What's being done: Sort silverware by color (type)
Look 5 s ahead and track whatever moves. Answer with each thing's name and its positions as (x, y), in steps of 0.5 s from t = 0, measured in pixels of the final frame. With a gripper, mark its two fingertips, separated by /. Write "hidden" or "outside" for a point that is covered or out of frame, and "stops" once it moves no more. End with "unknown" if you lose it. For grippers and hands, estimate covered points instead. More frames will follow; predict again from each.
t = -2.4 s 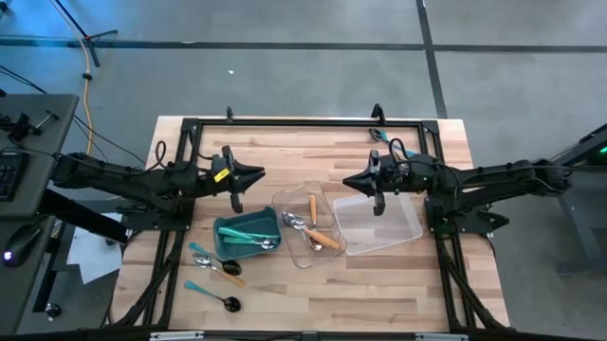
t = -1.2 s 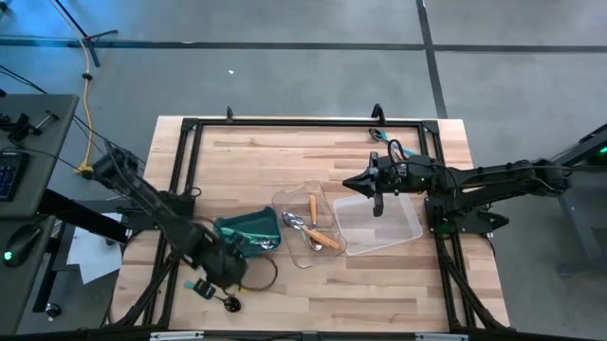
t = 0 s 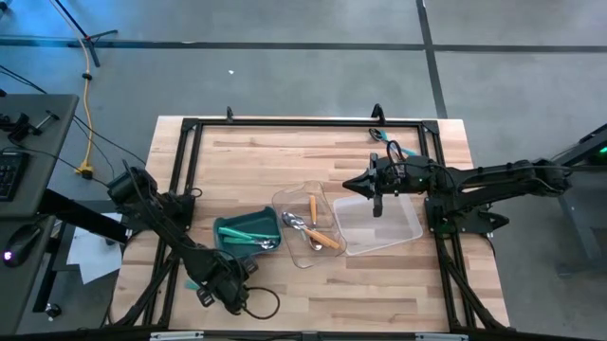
robot's left gripper: (241, 282)/(232, 289) (242, 280)/(233, 286) (245, 282)/(236, 290) (244, 282)/(235, 288) (244, 275)/(235, 281) (241, 282)/(232, 289) (241, 274)/(232, 282) (213, 278)/(212, 279) (214, 271)/(214, 271) stops

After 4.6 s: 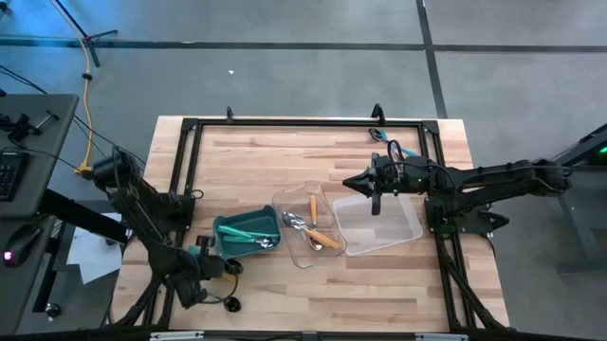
metal spoon with wooden handle: (214, 269) (214, 269) (214, 269) (214, 271) (213, 272) (211, 276) (211, 277) (211, 277) (208, 279) stops
robot's left gripper: (215, 269)/(215, 269) (213, 270)/(213, 270) (214, 276)/(214, 276) (218, 267)/(218, 267) (222, 277)/(222, 277) (219, 276)/(219, 276) (216, 273)/(216, 273) (216, 274)/(216, 274) (213, 279)/(213, 279) (206, 276)/(206, 276) (206, 282)/(204, 285)

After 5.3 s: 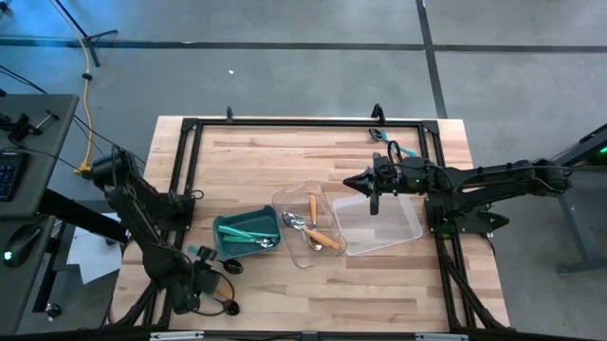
metal spoon with wooden handle: (208, 281) (208, 281) (208, 281) (208, 281) (208, 281) (211, 273) (245, 220) (270, 180) (277, 172) (280, 173) (282, 173)
robot's left gripper: (210, 280)/(206, 288) (208, 276)/(204, 284) (208, 276)/(204, 283) (207, 280)/(206, 281) (206, 284)/(206, 284) (200, 277)/(200, 277) (247, 208)/(248, 209) (273, 178)/(273, 178) (282, 174)/(283, 174) stops

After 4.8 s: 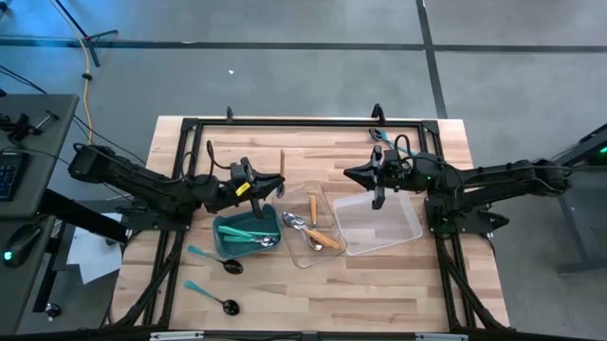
metal spoon with wooden handle: (282, 174) (282, 171) (296, 186) (311, 219) (314, 230) (312, 231) (311, 230) (313, 225) stops
robot's left gripper: (284, 177)/(284, 177) (284, 173)/(284, 174) (298, 186)/(298, 186) (305, 215)/(305, 215) (306, 223)/(306, 223) (305, 227)/(305, 227) (307, 224)/(305, 227) (308, 222)/(304, 227) (309, 201)/(309, 202) (286, 164)/(286, 164) (273, 171)/(273, 171)

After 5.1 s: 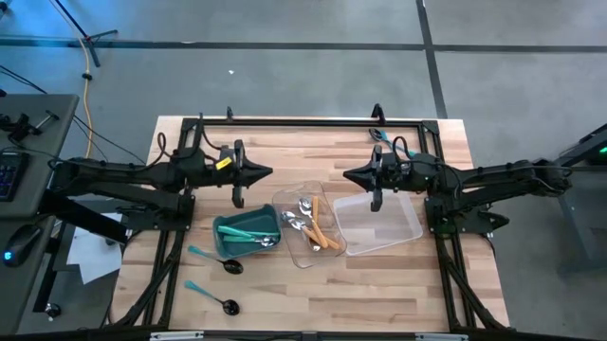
robot's right gripper: (343, 173)/(343, 173) (343, 174)/(343, 174) (343, 174)/(343, 174) (343, 174)/(343, 174) (343, 174)/(343, 174) (344, 167)/(345, 164) (343, 168)/(347, 159) (378, 131)/(391, 127) (390, 149)/(404, 147) (388, 159)/(401, 157) (389, 158)/(400, 157)

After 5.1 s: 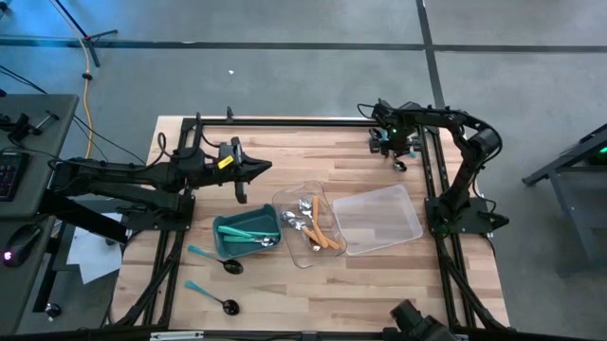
black spoon with teal handle: (393, 152) (396, 155) (398, 158) (401, 162) (382, 162) (362, 161) (342, 161) (342, 163) (353, 171) (375, 192) (384, 214)
robot's right gripper: (389, 158)/(397, 158) (389, 160)/(389, 160) (393, 171)/(393, 171) (410, 172)/(410, 172) (411, 168)/(411, 168) (361, 165)/(361, 165) (340, 167)/(340, 167) (340, 170)/(340, 170) (346, 176)/(346, 176) (383, 199)/(383, 199) (396, 217)/(396, 217)

